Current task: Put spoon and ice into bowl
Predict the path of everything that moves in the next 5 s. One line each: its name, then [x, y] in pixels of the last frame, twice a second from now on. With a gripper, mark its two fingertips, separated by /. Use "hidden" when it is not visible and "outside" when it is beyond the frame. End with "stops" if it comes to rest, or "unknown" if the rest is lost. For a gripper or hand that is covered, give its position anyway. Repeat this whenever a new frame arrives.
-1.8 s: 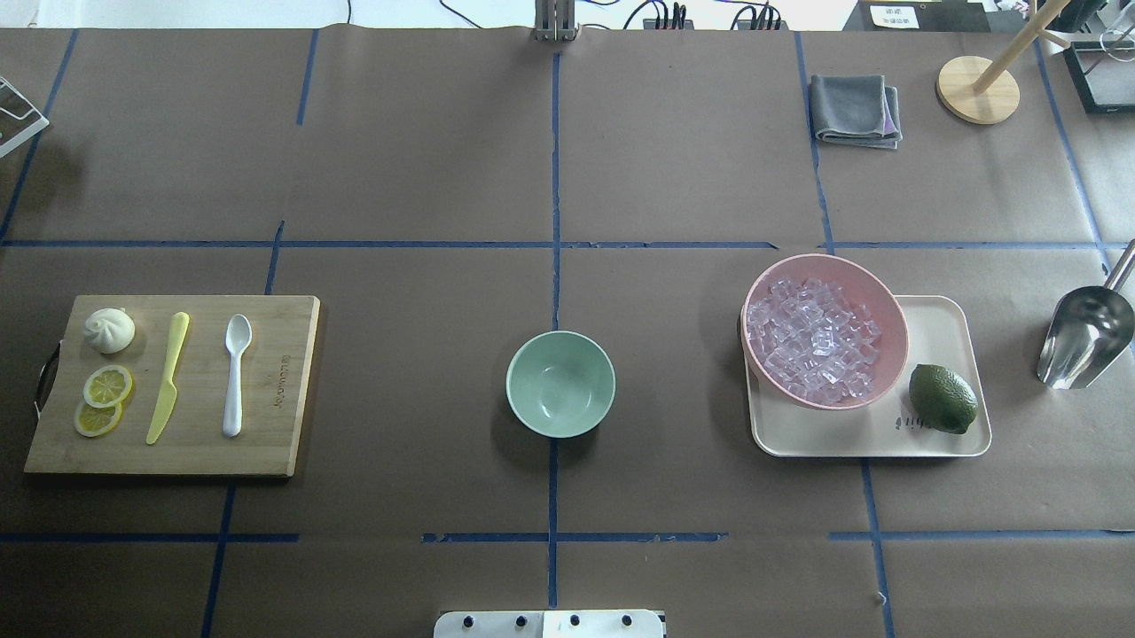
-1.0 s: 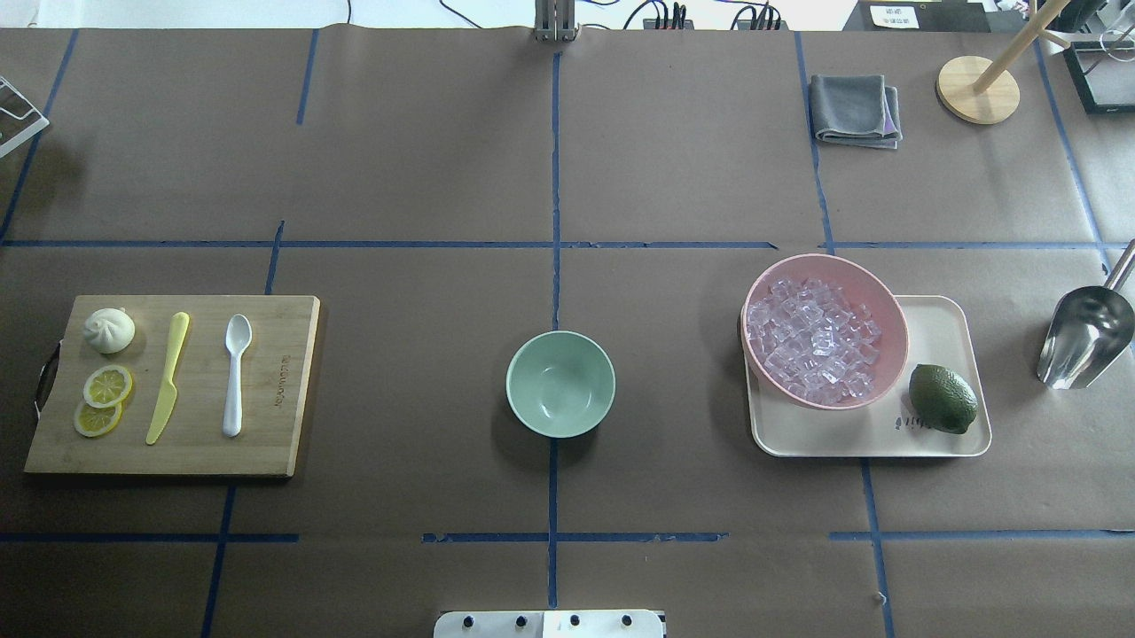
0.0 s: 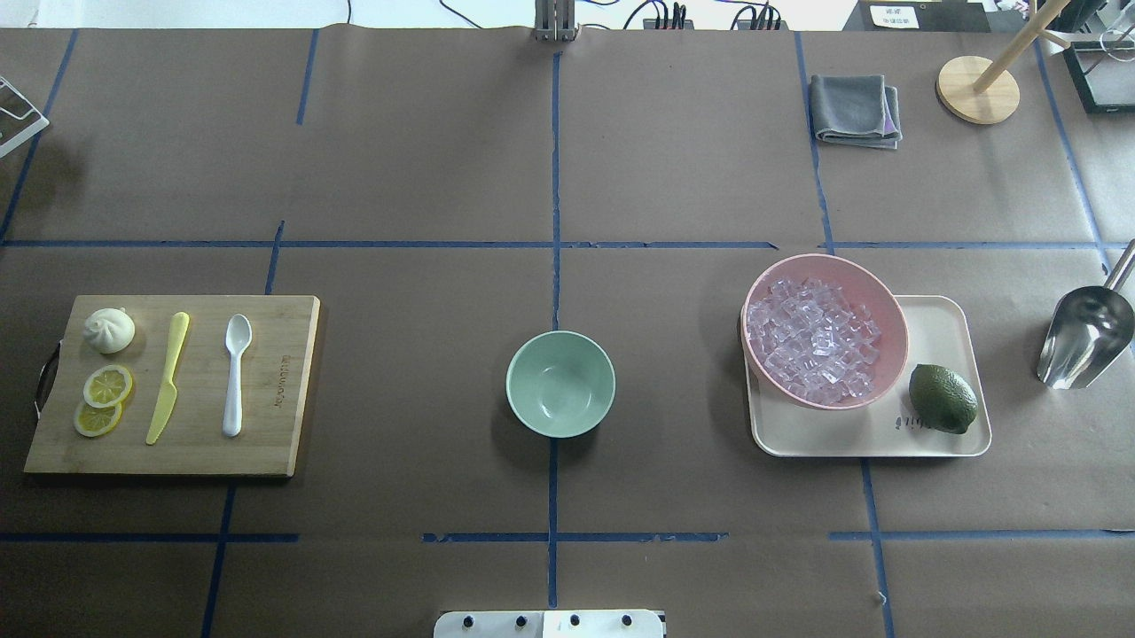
robot's left gripper: outside outside [50, 277]/[127, 271] [147, 326]/[220, 315] [180, 356]/[251, 347] [198, 369]/[265, 360] [211, 372]/[270, 364] [221, 372]/[264, 367] [220, 373]/[260, 368] [232, 372]/[247, 370] [241, 373]/[252, 372]

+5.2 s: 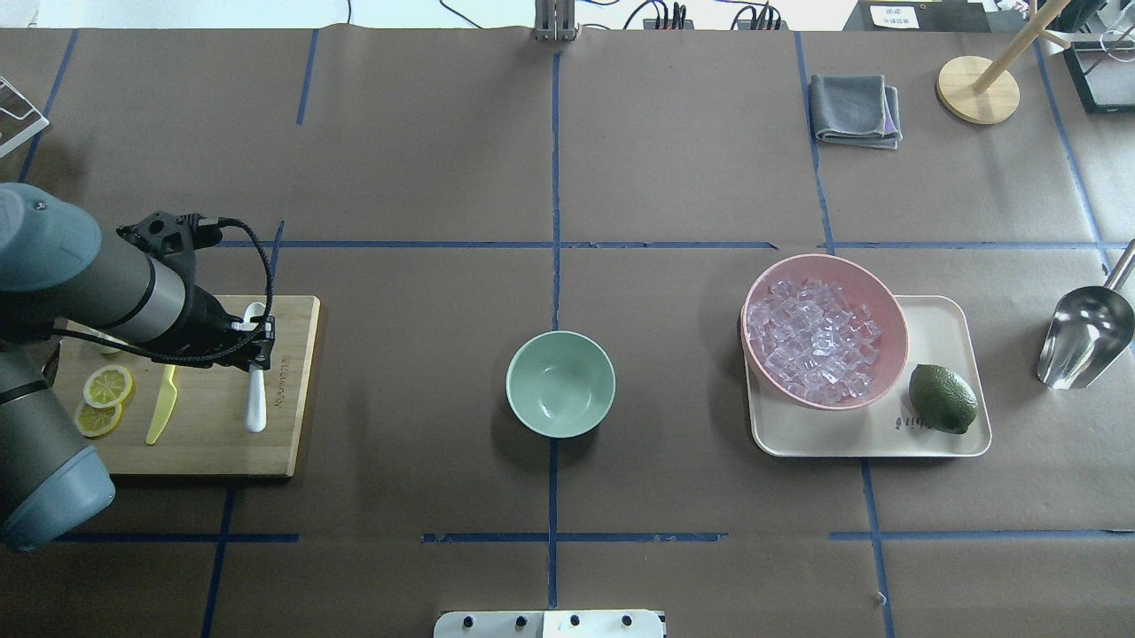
white plastic spoon: [255, 365] [376, 356] [504, 382] [563, 405] stops
robot's left gripper: [253, 364]/[264, 363] [365, 345]/[377, 342] [501, 370]/[512, 366] [555, 394]/[566, 390] [554, 398]/[580, 389] [500, 359]/[569, 331] [347, 315]/[427, 300] [211, 287]/[296, 277] [180, 287]/[265, 277] [173, 289]/[259, 280] [170, 291]/[256, 281]
robot's right gripper: outside outside [1038, 173]/[1111, 189] [941, 182]/[1015, 200] [912, 192]/[986, 209] [879, 211]/[953, 225] [824, 261]/[898, 268] [802, 309]/[873, 311] [792, 335]/[862, 334] [793, 343]/[861, 342] [793, 344]/[853, 343]

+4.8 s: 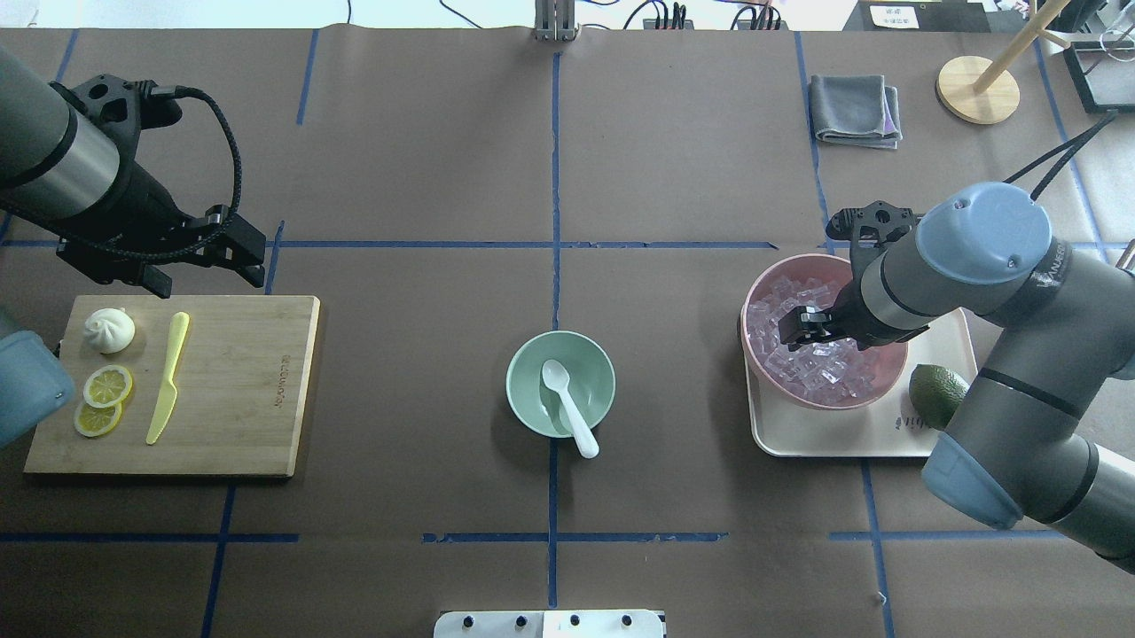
clear ice cube: [821, 349] [821, 349] [821, 349] [821, 343] [814, 329] [735, 307] [633, 337] hidden hidden [544, 395] [544, 399]
robot's left gripper: [172, 290]/[258, 280] [169, 292]/[255, 282] [169, 292]/[255, 282] [169, 293]/[256, 282] [156, 289]/[243, 279] [24, 258]/[111, 266] outside outside outside outside outside
robot's right gripper: [793, 343]/[857, 343] [798, 345]/[842, 345] [804, 348]/[836, 347] [810, 345]/[826, 345] [798, 322]/[815, 322] [726, 300]/[744, 301] [626, 335]/[644, 336] [566, 365]/[584, 366] [552, 372]/[572, 373] [533, 357]/[602, 362] [643, 289]/[725, 287]

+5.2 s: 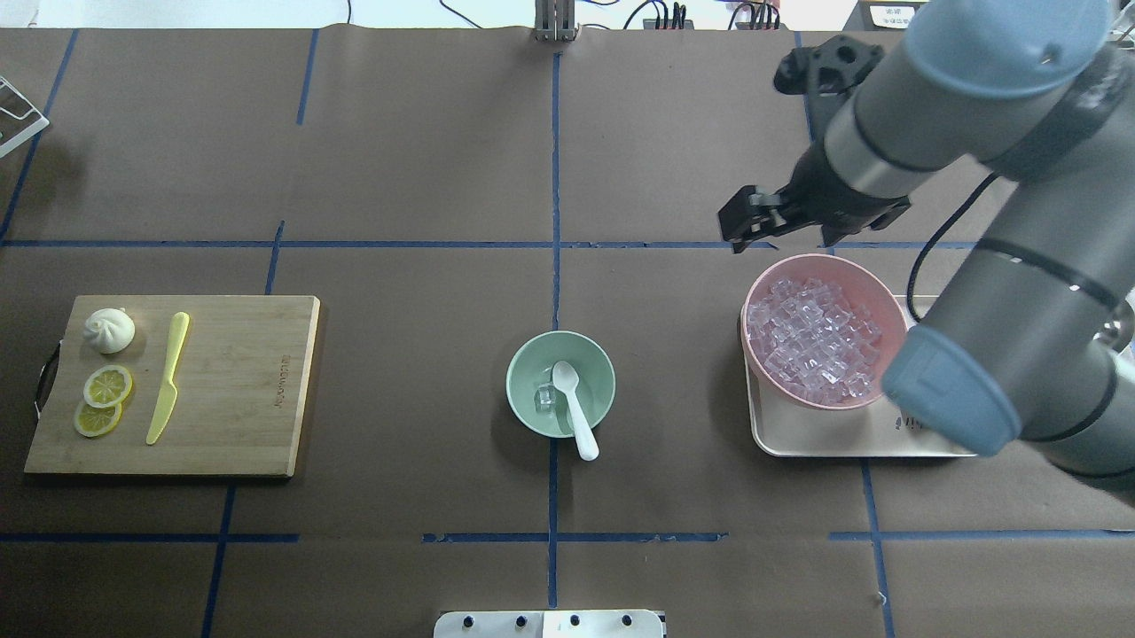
robot's right gripper: [734, 248]/[817, 242] [983, 201]/[1062, 186] outside outside outside outside outside stops

